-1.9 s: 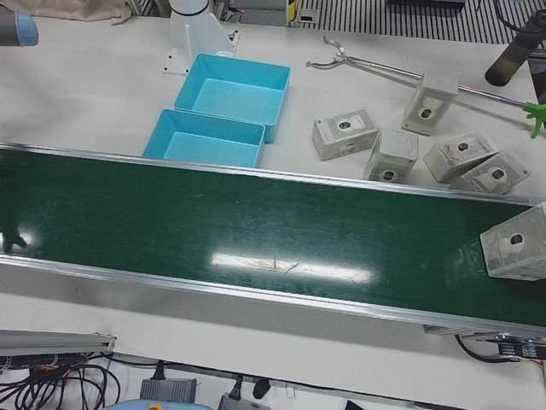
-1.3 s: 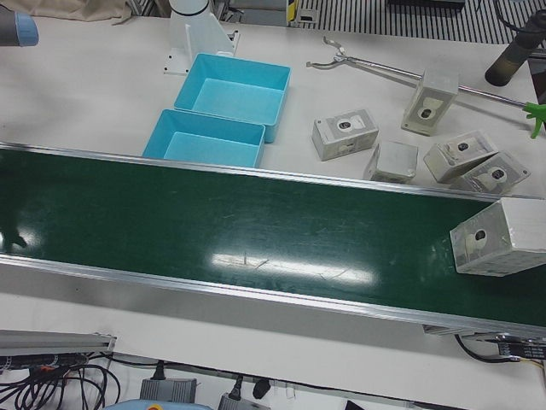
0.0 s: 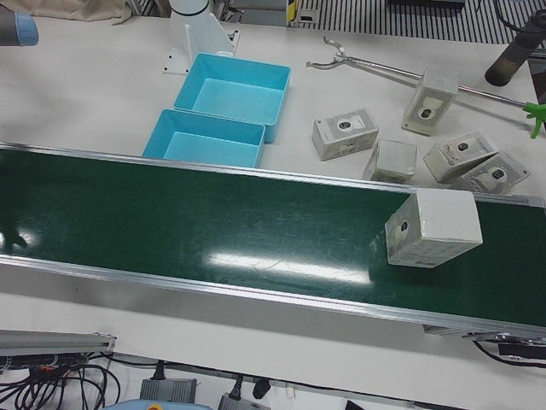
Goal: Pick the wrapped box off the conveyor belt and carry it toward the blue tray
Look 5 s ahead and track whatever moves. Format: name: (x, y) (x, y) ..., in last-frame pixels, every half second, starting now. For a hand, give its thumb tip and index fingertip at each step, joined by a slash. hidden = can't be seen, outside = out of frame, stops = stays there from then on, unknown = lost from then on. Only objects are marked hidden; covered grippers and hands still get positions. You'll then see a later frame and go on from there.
white wrapped box: (433, 228) (410, 225) (387, 223) (365, 220) (344, 217) (323, 215) (300, 212) (279, 210) (257, 207) (235, 205) (215, 203)
white wrapped box: (461, 156) (461, 156) (461, 156) (468, 157) (503, 167) (530, 176) (528, 181) (528, 179) stops
human hand on the right: outside outside outside (527, 168)/(512, 157) (534, 169)/(512, 158) (539, 171)/(515, 161) (541, 179)/(533, 169) (533, 184)/(524, 177) (524, 189)/(514, 184) (516, 194)/(504, 191) (516, 194)/(504, 191)

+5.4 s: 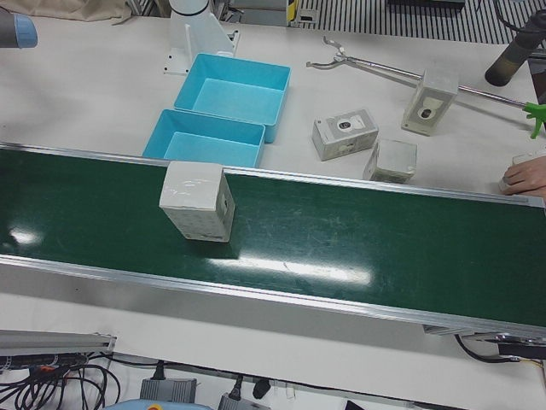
white wrapped box: (198, 201) (177, 198) (158, 196) (139, 194) (120, 192) (101, 190) (82, 188) (63, 186) (46, 184) (28, 182) (16, 180)

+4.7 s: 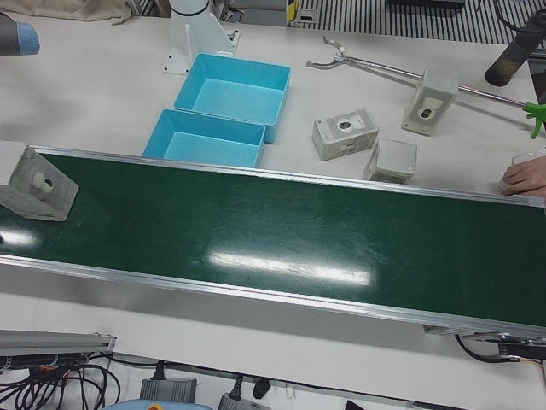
white wrapped box: (20, 181) (14, 179) (7, 177) (0, 175) (16, 155) (33, 135) (49, 115) (143, 90) (192, 80) (207, 99) (207, 136)
left robot hand: outside outside outside outside outside outside (38, 79)/(31, 131) (136, 66)/(136, 108) (186, 54)/(201, 90) (203, 47)/(227, 89) (205, 43)/(232, 97)
human hand on the right: (515, 194)/(503, 191) (515, 194)/(503, 191) (515, 194)/(503, 191) (515, 194)/(503, 191) (512, 191)/(500, 187) (509, 188)/(497, 183) (506, 185)/(493, 179) (497, 184)/(487, 177) stops

